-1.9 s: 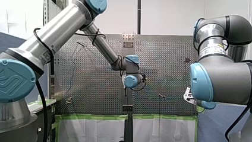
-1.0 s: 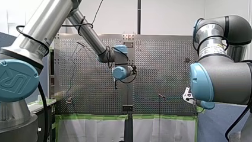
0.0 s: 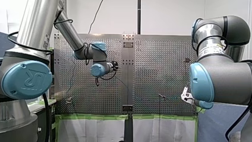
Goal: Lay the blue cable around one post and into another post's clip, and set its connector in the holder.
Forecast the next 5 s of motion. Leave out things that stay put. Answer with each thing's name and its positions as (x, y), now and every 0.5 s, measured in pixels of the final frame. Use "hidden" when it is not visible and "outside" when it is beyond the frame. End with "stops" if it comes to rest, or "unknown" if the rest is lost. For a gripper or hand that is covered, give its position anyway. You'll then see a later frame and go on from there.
blue cable: (117, 76) (117, 77) (117, 78) (117, 77) (117, 77) (118, 76) (119, 74) (119, 73) (119, 72) stops
robot's left gripper: (116, 66) (112, 74) (108, 79) (108, 78) stops
robot's right gripper: (188, 99) (188, 99) (187, 99) (187, 98) (188, 96) (184, 86) (174, 74) (174, 67) (177, 68) (177, 64) (178, 59)

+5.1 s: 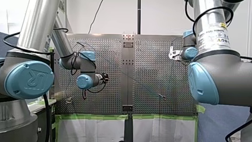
robot's left gripper: (107, 78) (106, 78) (106, 78) (106, 79) (104, 80) (102, 81) stops
robot's right gripper: (179, 57) (185, 58) (191, 59) (189, 61) (190, 60) (191, 59) (191, 59) (190, 60) (188, 59) stops

